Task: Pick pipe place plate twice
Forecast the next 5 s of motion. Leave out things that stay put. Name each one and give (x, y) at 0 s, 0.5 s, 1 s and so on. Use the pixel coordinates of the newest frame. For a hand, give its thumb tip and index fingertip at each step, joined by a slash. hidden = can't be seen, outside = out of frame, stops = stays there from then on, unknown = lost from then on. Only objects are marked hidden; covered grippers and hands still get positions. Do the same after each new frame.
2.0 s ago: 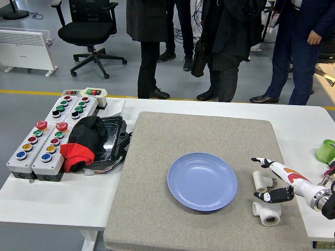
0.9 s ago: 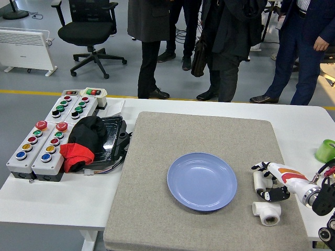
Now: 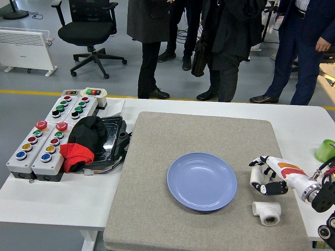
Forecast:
white pipe tee with metal nut: (261, 177) (233, 158) (193, 169) (182, 176) (184, 177) stops
five-fingered robot hand: (252, 184)/(250, 165) (225, 167)/(222, 147) (185, 179)/(179, 159) (175, 185)/(169, 166) (179, 186)/(170, 164) (186, 184)/(175, 157) (201, 181)/(189, 152) (234, 188)/(220, 156) (265, 218)/(247, 183) (270, 228)/(251, 194) (272, 227)/(252, 197)

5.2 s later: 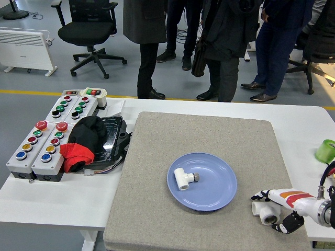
large white pipe tee: (267, 212) (266, 212) (264, 207) (261, 198) (230, 184) (210, 183) (205, 187) stops
five-fingered robot hand: (272, 226)/(252, 198) (271, 226)/(252, 200) (269, 221)/(250, 196) (266, 213)/(248, 187) (234, 198)/(217, 173) (214, 197)/(197, 172) (214, 197)/(198, 174) (222, 177)/(209, 154) (241, 147)/(238, 121) (292, 138)/(288, 117) (333, 144)/(320, 126)

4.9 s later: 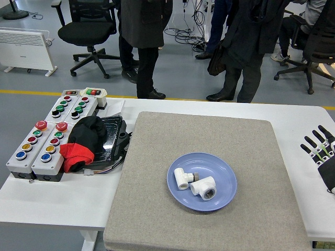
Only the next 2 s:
five-fingered robot hand: (333, 145)/(319, 127) (333, 151)/(320, 131) (333, 160)/(321, 140) (334, 164)/(324, 143) (334, 166)/(325, 146)
human hand: outside outside outside (313, 95)/(302, 92) (236, 157)/(207, 156)

